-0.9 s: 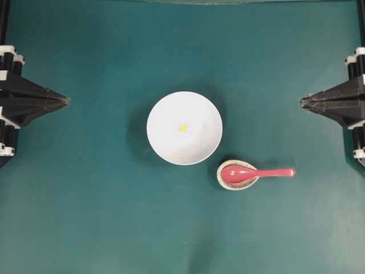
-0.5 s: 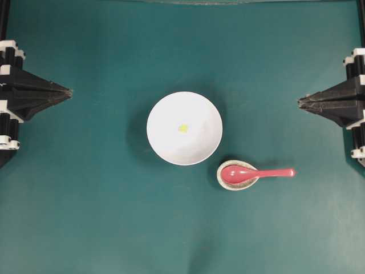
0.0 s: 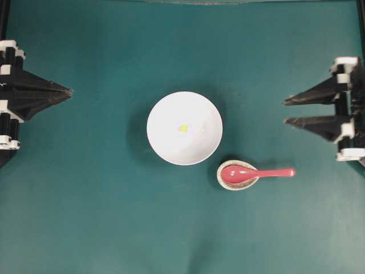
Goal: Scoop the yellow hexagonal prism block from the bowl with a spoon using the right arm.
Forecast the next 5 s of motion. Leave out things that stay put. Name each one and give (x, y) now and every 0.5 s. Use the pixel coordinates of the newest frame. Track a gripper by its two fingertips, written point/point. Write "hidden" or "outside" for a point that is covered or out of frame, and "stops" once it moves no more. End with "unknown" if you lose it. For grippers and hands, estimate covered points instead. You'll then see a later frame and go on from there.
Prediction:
red spoon: (254, 174) (254, 174) (254, 174) (254, 174) (254, 174) (254, 174) (254, 174) (253, 173) (252, 166) (238, 149) (223, 133)
robot's right gripper: (291, 130)/(289, 94) (276, 153)/(272, 119) (269, 172)/(266, 140) (262, 187)/(261, 156) (266, 185)/(265, 156) (268, 187)/(266, 157) (268, 185)/(266, 160) (267, 183)/(265, 163) (271, 175)/(269, 155) (265, 155)/(263, 133) (246, 127)/(247, 108)

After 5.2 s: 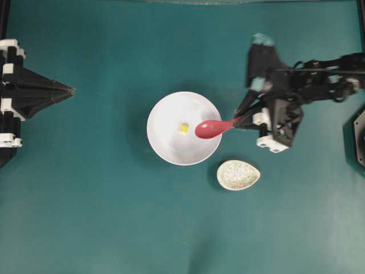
red spoon: (218, 127) (207, 130) (205, 131) (194, 124) (183, 118) (179, 114) (189, 109) (205, 100) (211, 96) (210, 98) (209, 99)
yellow hexagonal block: (183, 128) (183, 128) (183, 128) (173, 124) (163, 119) (162, 115) (171, 110) (184, 100) (189, 97) (188, 99) (188, 100)
robot's right gripper: (236, 129)/(237, 110) (221, 131)/(222, 113) (217, 131)/(219, 113) (208, 127)/(210, 109) (197, 121)/(200, 103) (192, 118)/(195, 99) (204, 117)/(208, 98) (228, 107)/(230, 85) (231, 106)/(234, 83) (231, 106)/(233, 83) (230, 112)/(232, 89)

